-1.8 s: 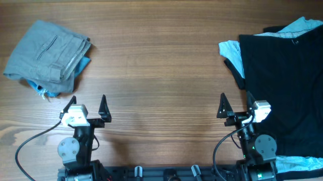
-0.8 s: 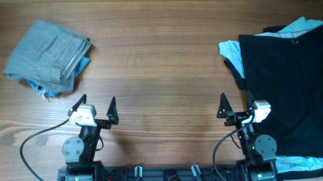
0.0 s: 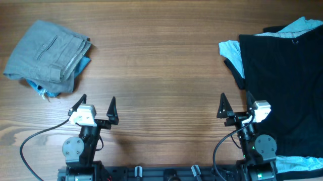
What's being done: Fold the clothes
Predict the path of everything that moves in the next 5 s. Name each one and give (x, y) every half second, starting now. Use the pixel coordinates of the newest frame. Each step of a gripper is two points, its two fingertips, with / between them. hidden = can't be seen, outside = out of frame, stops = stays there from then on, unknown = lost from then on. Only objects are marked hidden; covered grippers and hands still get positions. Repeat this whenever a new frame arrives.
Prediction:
black shorts: (287, 93) (287, 93) (287, 93) (287, 93) (287, 93) (287, 93) (287, 93) (287, 92) (288, 92) (288, 92) (274, 73)
robot's left gripper: (86, 95)/(113, 97) (88, 93)/(114, 96) (75, 65)/(104, 64) (83, 59)/(109, 54) (108, 57)/(133, 57) (112, 57)/(137, 56) (112, 54)/(137, 53) (112, 54)/(137, 53) (112, 55)/(137, 54) (112, 56)/(137, 55) (100, 44)/(126, 43)
robot's right gripper: (222, 94)/(246, 92) (215, 98)/(237, 92) (208, 65)/(230, 62) (198, 49)/(219, 54) (248, 48)/(260, 55) (243, 62)/(255, 65) (243, 62)/(253, 63) (252, 59)/(253, 59) (249, 56)/(253, 57) (250, 58)/(250, 58) (276, 12)/(276, 12)

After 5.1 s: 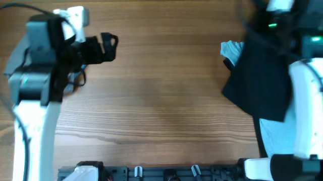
black shorts: (270, 68) (200, 84) (200, 84) (200, 84) (201, 84) (162, 77) (139, 73) stops
robot's left gripper: (89, 41)/(117, 40) (37, 51)/(77, 49) (125, 44)/(145, 49) (150, 57)/(167, 66) (162, 67)/(166, 70) (107, 66)/(110, 65) (99, 69)/(108, 66) (97, 56)/(115, 51) (109, 55)/(129, 51) stops
robot's right gripper: (254, 10)/(255, 10) (115, 99)/(131, 77) (221, 17)/(247, 23) (220, 17)/(244, 25) (220, 18)/(244, 25) (217, 29)/(241, 35) (209, 58)/(218, 60) (203, 52)/(203, 52) (202, 24)/(208, 28) (217, 58)/(217, 58) (208, 42)/(213, 45)

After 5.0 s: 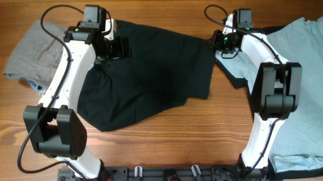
black shorts: (141, 72) (145, 62) (145, 63) (144, 64) (143, 60) (141, 57) (146, 59) (149, 59) (149, 57) stops
robot's left gripper: (111, 55)/(131, 52) (111, 55)/(132, 51) (108, 55)/(131, 52) (98, 59)/(125, 57) (95, 60)/(122, 60) stops
robot's right gripper: (208, 42)/(213, 45) (210, 4)/(222, 10) (198, 54)/(215, 62) (162, 103)/(179, 105) (132, 52)/(146, 52) (150, 68)/(168, 70) (147, 91)/(147, 91) (143, 66)/(148, 66) (158, 68)/(177, 69) (145, 64)/(148, 64) (132, 67)/(150, 63)

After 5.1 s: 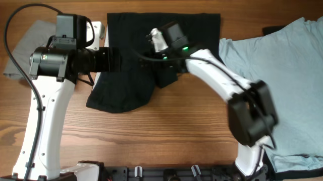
black shorts: (149, 56) (149, 56) (149, 56) (153, 60) (157, 65) (158, 69) (158, 69) (148, 77) (145, 79) (145, 78) (145, 76)
robot's left gripper: (93, 59)/(121, 60) (93, 60)/(121, 60) (93, 60)/(121, 60) (93, 60)/(121, 60) (93, 59)/(121, 59) (94, 69)/(121, 69) (113, 100)/(118, 99) (90, 107)/(90, 107) (78, 114)/(87, 108) stops
robot's right gripper: (140, 64)/(159, 60) (160, 71)/(171, 70) (156, 61)/(157, 61) (180, 72)/(180, 72) (204, 99)/(219, 101) (196, 76)/(217, 80) (195, 73)/(218, 80) (192, 79)/(213, 87) (186, 105)/(204, 111) (191, 99)/(192, 100) (208, 77)/(230, 85)

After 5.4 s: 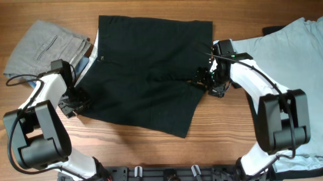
black shorts: (145, 74) (145, 74) (145, 75) (147, 76) (150, 78) (150, 78) (159, 78) (166, 78) (166, 78) (151, 78) (149, 77)
robot's left gripper: (76, 115)/(89, 107) (77, 115)/(89, 107) (77, 115)/(89, 107) (81, 108)/(94, 99) (86, 92)/(103, 82) (98, 82)/(108, 78) (97, 85)/(112, 78) (97, 72)/(108, 68) (119, 76)/(121, 76) (101, 77)/(105, 76) (82, 65)/(100, 58)
robot's right gripper: (191, 83)/(207, 92) (201, 78)/(218, 83) (188, 104)/(202, 110) (187, 131)/(187, 132) (214, 113)/(215, 114) (191, 118)/(194, 120) (199, 120)/(199, 121) (215, 87)/(221, 92) (207, 80)/(214, 84) (208, 85)/(220, 91) (209, 121)/(217, 128)

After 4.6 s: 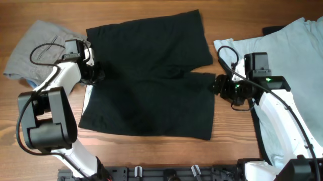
black shorts: (149, 77) (149, 77) (149, 77) (149, 77) (149, 77) (149, 75) (150, 75) (149, 71) (150, 63) (154, 62) (154, 61)
robot's left gripper: (99, 77)/(106, 75) (79, 69)/(98, 62) (66, 101)/(87, 87) (76, 124)/(96, 109) (76, 125)/(97, 107) (85, 130)/(98, 114) (91, 131)/(100, 119) (94, 122)/(94, 122) (88, 108)/(88, 108) (88, 101)/(88, 101) (86, 65)/(93, 59)
robot's right gripper: (208, 88)/(220, 95) (208, 126)/(217, 133) (202, 133)/(207, 137) (202, 136)/(214, 144) (202, 135)/(202, 135) (203, 125)/(203, 126) (203, 125)/(203, 126) (205, 119)/(206, 119) (216, 92)/(216, 92) (224, 45)/(224, 45) (200, 16)/(204, 18)

